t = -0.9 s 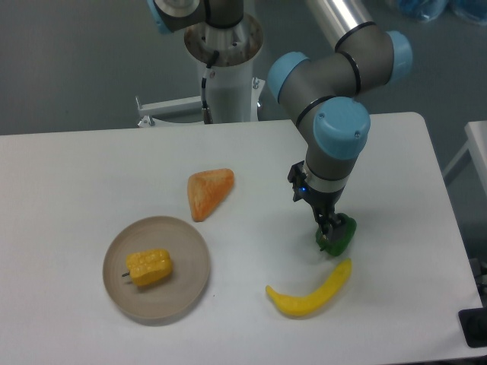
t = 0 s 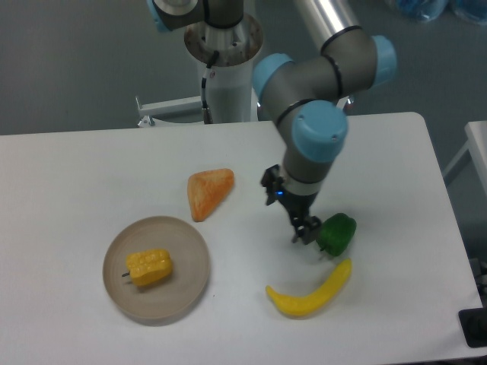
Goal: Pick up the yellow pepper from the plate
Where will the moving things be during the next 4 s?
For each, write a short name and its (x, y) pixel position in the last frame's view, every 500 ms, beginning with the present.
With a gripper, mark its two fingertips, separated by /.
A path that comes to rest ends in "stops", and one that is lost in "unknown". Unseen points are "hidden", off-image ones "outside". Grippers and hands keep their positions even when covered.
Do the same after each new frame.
yellow pepper: (149, 267) (149, 267) (149, 267) (149, 267) (149, 267) (152, 264) (186, 248) (242, 223) (292, 201)
gripper: (297, 238)/(272, 205) (236, 245)/(213, 211) (180, 259)/(160, 224) (167, 273)/(149, 238) (155, 282)/(139, 247) (148, 274)/(142, 261) (185, 253)/(177, 242) (246, 218)/(238, 210) (304, 205)/(298, 197)

